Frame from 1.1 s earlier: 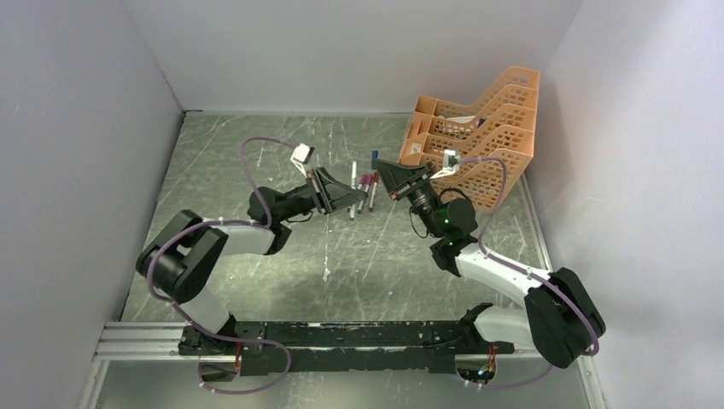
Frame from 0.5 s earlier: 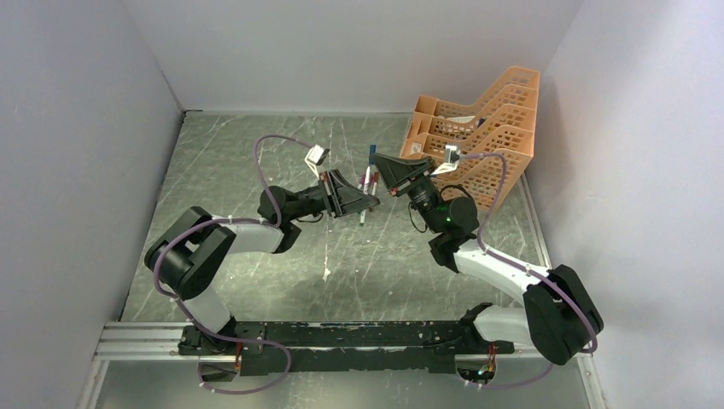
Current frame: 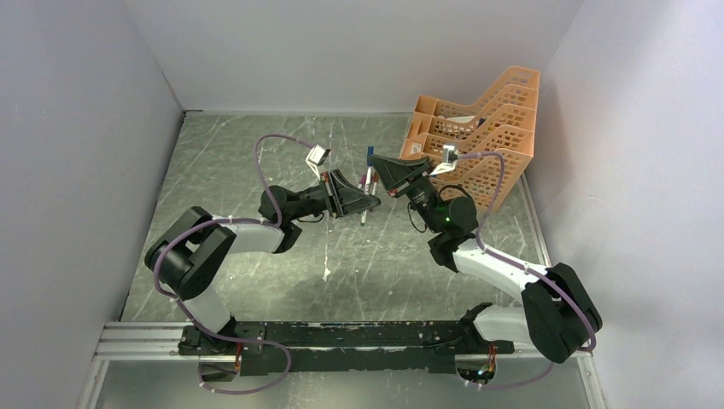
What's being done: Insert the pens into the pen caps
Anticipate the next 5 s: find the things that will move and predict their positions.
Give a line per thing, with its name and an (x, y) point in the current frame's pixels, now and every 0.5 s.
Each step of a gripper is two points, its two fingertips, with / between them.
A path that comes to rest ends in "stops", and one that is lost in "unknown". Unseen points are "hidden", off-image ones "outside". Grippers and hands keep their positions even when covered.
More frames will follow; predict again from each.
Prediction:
white pen: (366, 193) (366, 192) (368, 190) (371, 188) (373, 189) (375, 190) (376, 189) (377, 187) (378, 185) (372, 174) (371, 164)
blue pen cap: (370, 156) (370, 159) (373, 161) (377, 163) (383, 167) hidden hidden hidden (397, 172) (395, 168) (396, 162)
robot's left gripper: (380, 201)/(379, 202) (380, 200)/(380, 201) (383, 191)/(382, 191) (383, 194)/(382, 195) (385, 199)/(385, 201) (386, 199)/(386, 201) (390, 195)/(390, 197) (394, 196)/(393, 198) (393, 195)/(392, 197) (389, 185)/(388, 186) (384, 172)/(383, 174)
robot's right gripper: (371, 155)/(372, 154) (371, 158)/(372, 158) (372, 161)/(373, 160) (372, 168)/(378, 161) (375, 164)/(385, 155) (377, 163)/(379, 162) (382, 162)/(384, 161) (389, 166)/(391, 164) (389, 165)/(391, 164) (389, 160)/(391, 159) (384, 161)/(386, 160)

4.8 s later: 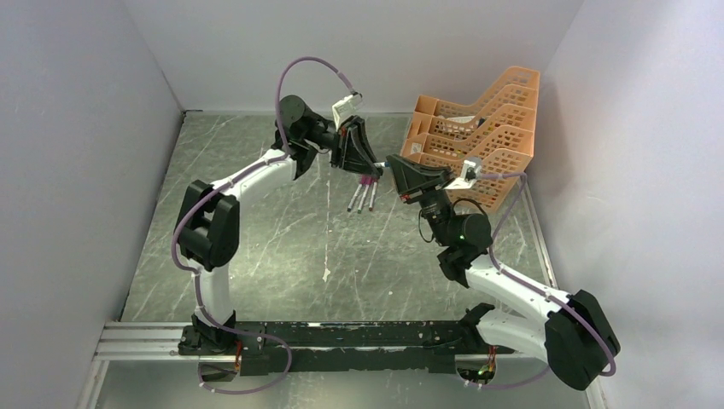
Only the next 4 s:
white pen: (368, 165) (378, 162) (371, 161) (344, 172) (339, 192) (346, 199) stops
blue pen cap: (393, 165) (403, 156) (392, 150) (356, 158) (346, 177) (351, 183) stops
robot's left gripper: (384, 174)/(383, 176) (398, 170)/(397, 172) (386, 153)/(386, 154) (346, 173)/(347, 173) (343, 195)/(345, 195) (346, 193)/(353, 194) (336, 158)/(355, 161) (323, 146)/(346, 148) (328, 148)/(354, 148)
robot's right gripper: (385, 160)/(387, 159) (373, 189)/(380, 184) (385, 206)/(397, 201) (389, 216)/(403, 213) (387, 219)/(401, 216) (386, 221)/(401, 218) (386, 221)/(401, 219) (384, 224)/(399, 222) (386, 213)/(411, 214)

